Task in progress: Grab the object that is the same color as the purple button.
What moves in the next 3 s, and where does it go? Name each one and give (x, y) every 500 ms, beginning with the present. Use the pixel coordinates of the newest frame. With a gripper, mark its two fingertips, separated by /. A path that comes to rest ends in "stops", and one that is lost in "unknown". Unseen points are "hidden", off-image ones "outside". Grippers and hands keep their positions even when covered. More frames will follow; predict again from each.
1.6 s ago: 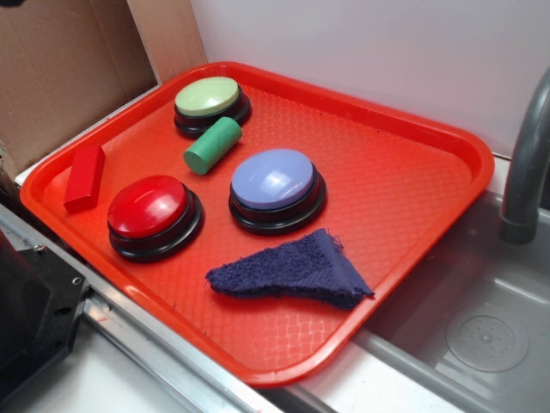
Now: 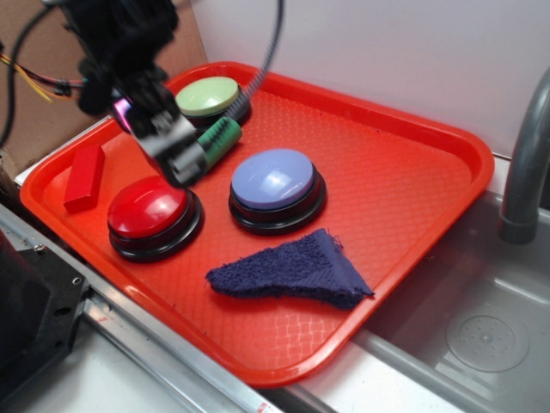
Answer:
dark purple cloth: (296, 271) (296, 271) (296, 271) (299, 272) (287, 218) (271, 150) (255, 82)
robot's right gripper: (157, 136)/(193, 173) (207, 207)/(248, 256) (230, 251)/(271, 303) (250, 273)/(286, 324) (255, 283)/(280, 316) (239, 261)/(255, 281) (213, 125)/(232, 135)

